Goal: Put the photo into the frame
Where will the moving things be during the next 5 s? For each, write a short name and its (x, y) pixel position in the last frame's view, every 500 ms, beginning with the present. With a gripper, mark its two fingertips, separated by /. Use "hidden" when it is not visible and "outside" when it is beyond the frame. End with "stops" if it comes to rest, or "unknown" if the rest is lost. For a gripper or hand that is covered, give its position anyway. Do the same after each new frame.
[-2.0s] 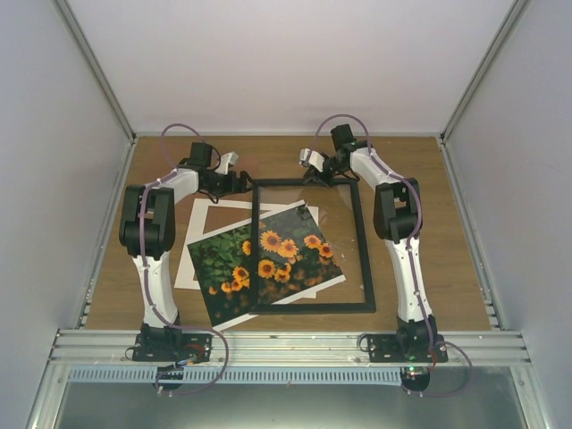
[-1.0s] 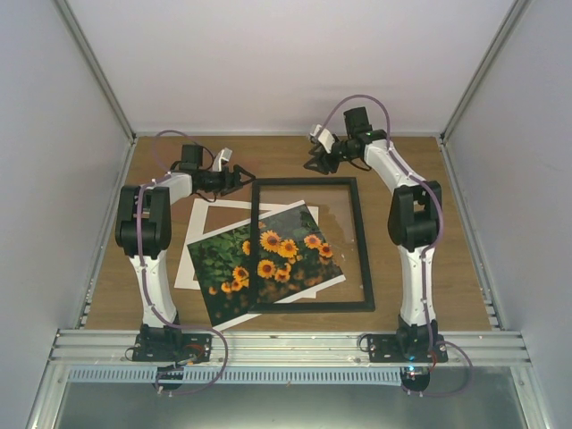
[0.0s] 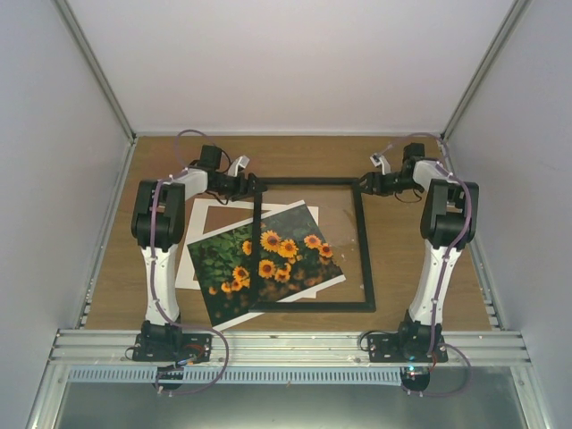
black picture frame: (309, 243) (313, 241) (317, 239) (347, 236) (363, 235) (363, 235) (363, 235) (363, 235) (368, 232) (370, 231) (360, 227)
clear plastic sheet: (308, 240) (308, 240) (308, 240) (308, 240) (308, 240) (308, 240) (307, 238) (303, 233) (299, 226) (298, 224) (271, 210)
robot's left gripper: (255, 195)/(268, 190) (257, 193)/(268, 190) (259, 187)/(270, 186) (296, 187)/(308, 189) (267, 190)/(283, 189) (247, 209)/(267, 203) (251, 214)/(269, 207) (257, 212)/(273, 205) (274, 203)/(285, 194) (279, 200)/(288, 194) (255, 182)/(260, 176)
robot's right gripper: (351, 188)/(360, 189) (355, 187)/(361, 189) (361, 183)/(365, 184) (393, 175)/(400, 175) (379, 175)/(391, 174) (348, 217)/(363, 222) (333, 215)/(346, 226) (324, 212)/(332, 225) (324, 210)/(331, 224) (323, 210)/(330, 224) (314, 210)/(321, 217)

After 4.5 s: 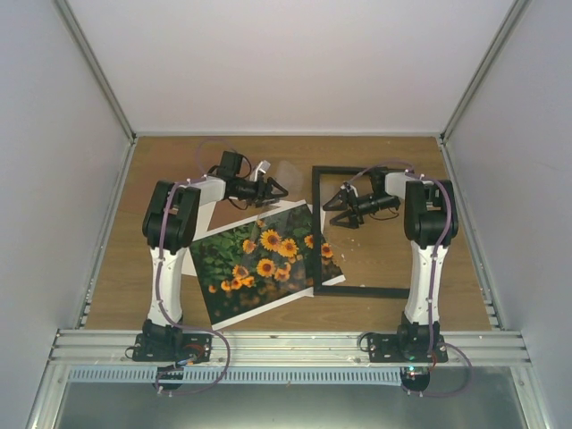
black picture frame: (370, 231) (360, 226) (348, 222) (332, 218) (332, 218) (332, 218) (332, 218) (332, 218) (332, 218) (330, 220) (325, 226)
clear plastic sheet: (298, 224) (269, 209) (244, 195) (248, 194) (262, 190) (277, 192) (300, 198) (312, 203) (323, 206) (323, 209) (320, 215)
white mat board: (254, 242) (246, 244) (238, 246) stops
robot's left gripper: (279, 200)/(287, 194) (253, 180)/(258, 175) (224, 165)/(229, 159) (230, 164)/(235, 157) (247, 160)/(251, 154) (251, 162)/(262, 153) (242, 171)/(262, 167) (245, 179)/(264, 177) (258, 217)/(275, 235) (275, 232)/(285, 259) (264, 243)/(270, 273)
robot's right gripper: (323, 210)/(330, 223) (314, 209)/(321, 217) (290, 199)/(296, 204) (320, 181)/(324, 187) (305, 179)/(305, 181) (312, 178)/(312, 178) (333, 189)/(333, 189) (347, 182)/(347, 182) (359, 192)/(359, 192) (360, 188)/(360, 188) (361, 194)/(361, 194)

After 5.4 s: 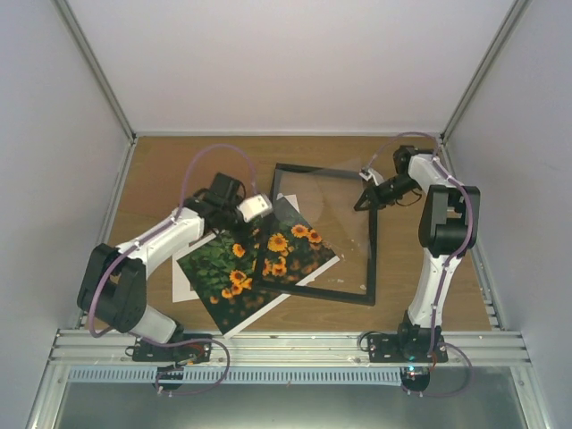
clear plastic sheet: (317, 221) (316, 220) (323, 212) (334, 208) (338, 211) (338, 212) (336, 212) (325, 213) (308, 227) stops
robot's left gripper: (251, 214)/(266, 240) (245, 195)/(266, 205) (246, 190)/(267, 195) (263, 180)/(283, 186) (289, 189)/(306, 191) (292, 191)/(307, 190) (302, 189)/(302, 189) (286, 189)/(286, 189) (270, 205)/(270, 205) stops
robot's right gripper: (356, 209)/(356, 209) (355, 203)/(355, 203) (354, 197)/(354, 198) (375, 198)/(375, 198) (378, 201)/(378, 202) (378, 203)/(379, 204) (378, 203)/(379, 204) (361, 208)/(361, 208) (351, 219)/(353, 220) (350, 216)/(354, 220) (354, 219)/(354, 219)

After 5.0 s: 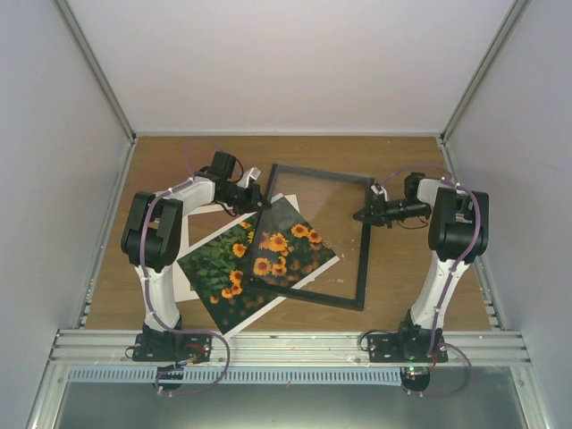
robot's right gripper: (354, 217)/(354, 217) (355, 216)/(356, 217) (357, 219)/(357, 219) (359, 217)/(359, 217) (357, 215)/(358, 216) (358, 215)/(359, 216) (360, 213)/(360, 213) (362, 213)/(362, 213) (361, 213)/(362, 213) (360, 207)/(364, 211) (376, 204)/(381, 208)

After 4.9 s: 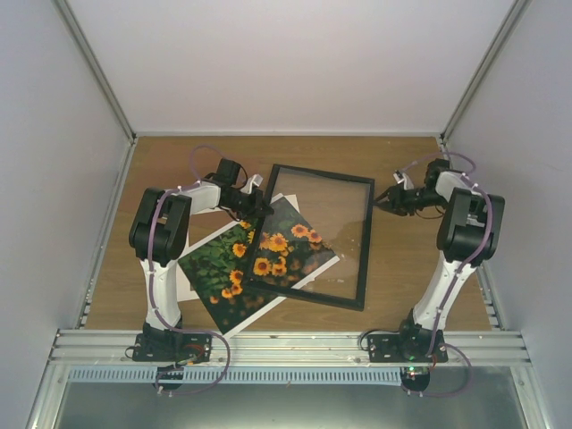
robot's left gripper: (273, 212)/(273, 212) (272, 214)/(273, 214) (272, 214)/(272, 214) (272, 215)/(272, 215) (268, 214)/(279, 208) (260, 211)/(284, 206) (250, 198)/(277, 204) (269, 157)/(292, 170) (281, 154)/(303, 170) (281, 163)/(302, 179) (286, 158)/(307, 174)
robot's right gripper: (373, 203)/(379, 207) (374, 212)/(379, 216) (368, 216)/(373, 220) (363, 217)/(372, 222) (365, 217)/(373, 221) (365, 217)/(374, 220) (366, 214)/(375, 218) (367, 207)/(377, 210) stops

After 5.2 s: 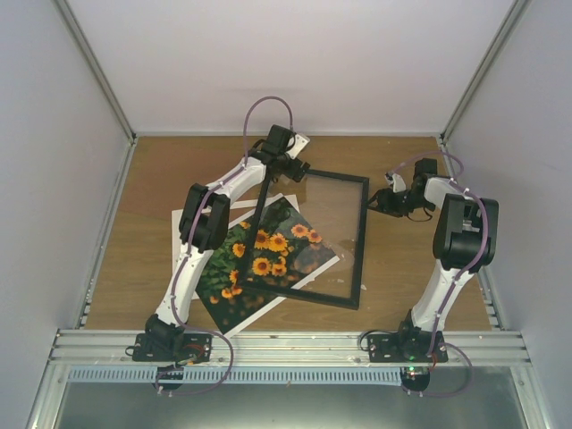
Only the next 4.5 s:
robot's left gripper: (287, 154)/(308, 170) (286, 160)/(307, 176) (286, 161)/(307, 177) (274, 164)/(291, 186) (259, 225)/(264, 251) (249, 224)/(255, 250) (297, 261)/(297, 286) (306, 294)/(302, 309) (309, 292)/(306, 306) (313, 292)/(311, 306)
robot's right gripper: (366, 206)/(376, 209) (366, 206)/(376, 209) (366, 206)/(376, 209) (366, 198)/(379, 199) (358, 218)/(371, 213) (353, 231)/(364, 220) (345, 253)/(353, 240) (339, 256)/(345, 242) (336, 266)/(342, 252) (337, 264)/(344, 250)

